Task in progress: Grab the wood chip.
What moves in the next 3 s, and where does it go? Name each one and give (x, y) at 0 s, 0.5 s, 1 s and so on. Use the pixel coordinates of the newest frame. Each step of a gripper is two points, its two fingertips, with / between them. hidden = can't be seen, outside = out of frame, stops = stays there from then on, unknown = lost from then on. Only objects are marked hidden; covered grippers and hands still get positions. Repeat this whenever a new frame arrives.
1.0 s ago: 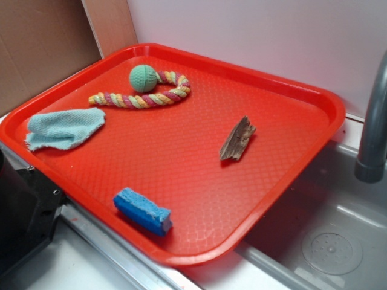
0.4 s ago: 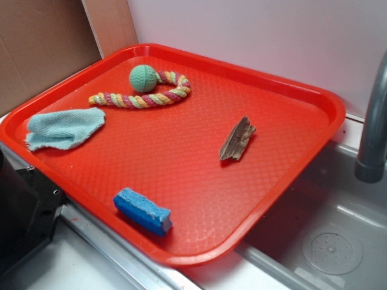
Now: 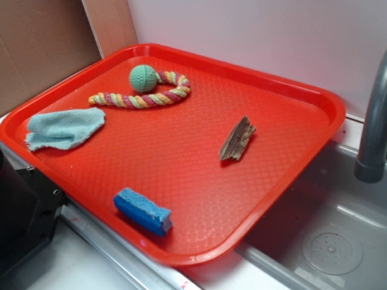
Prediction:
brown wood chip: (237, 140) (237, 140) (237, 140) (237, 140) (231, 139) (220, 138) (200, 110)
robot's right gripper: outside (127, 45)/(181, 32) (177, 96)/(231, 91) (200, 131)/(251, 132) (215, 143)/(259, 145) (221, 145)/(251, 146) (196, 113)/(225, 116)

